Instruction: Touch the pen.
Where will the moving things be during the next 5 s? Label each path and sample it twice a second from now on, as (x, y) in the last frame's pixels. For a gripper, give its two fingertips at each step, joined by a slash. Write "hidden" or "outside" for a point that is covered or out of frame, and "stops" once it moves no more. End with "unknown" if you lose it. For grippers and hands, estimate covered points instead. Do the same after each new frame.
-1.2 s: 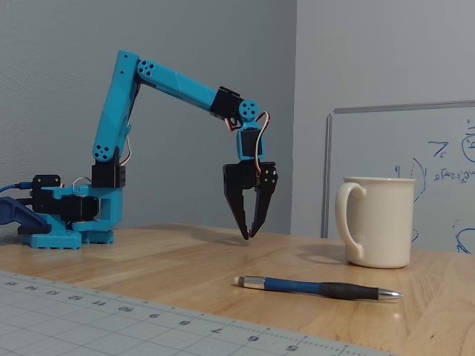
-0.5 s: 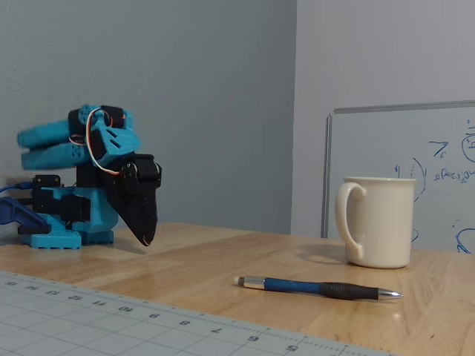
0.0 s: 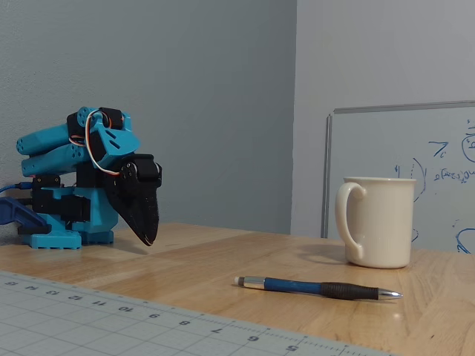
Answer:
black robot gripper: (148, 245)/(151, 244) (148, 245)/(151, 244) (148, 245)/(151, 244) (153, 242)/(157, 241) (168, 226)/(171, 224) (185, 201)/(188, 198) (208, 177)/(211, 174) (261, 180)/(264, 177) (302, 213)/(306, 210) (318, 248)/(322, 244) (320, 274)/(325, 271)

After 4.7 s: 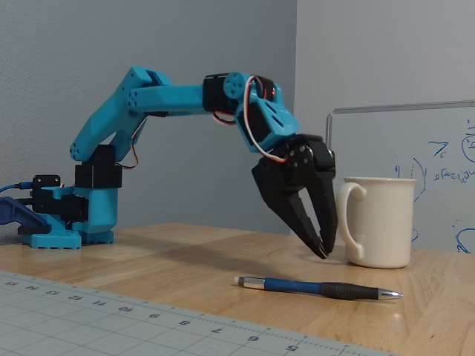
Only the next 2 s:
black robot gripper: (324, 259)/(327, 255) (318, 284)/(323, 281) stops

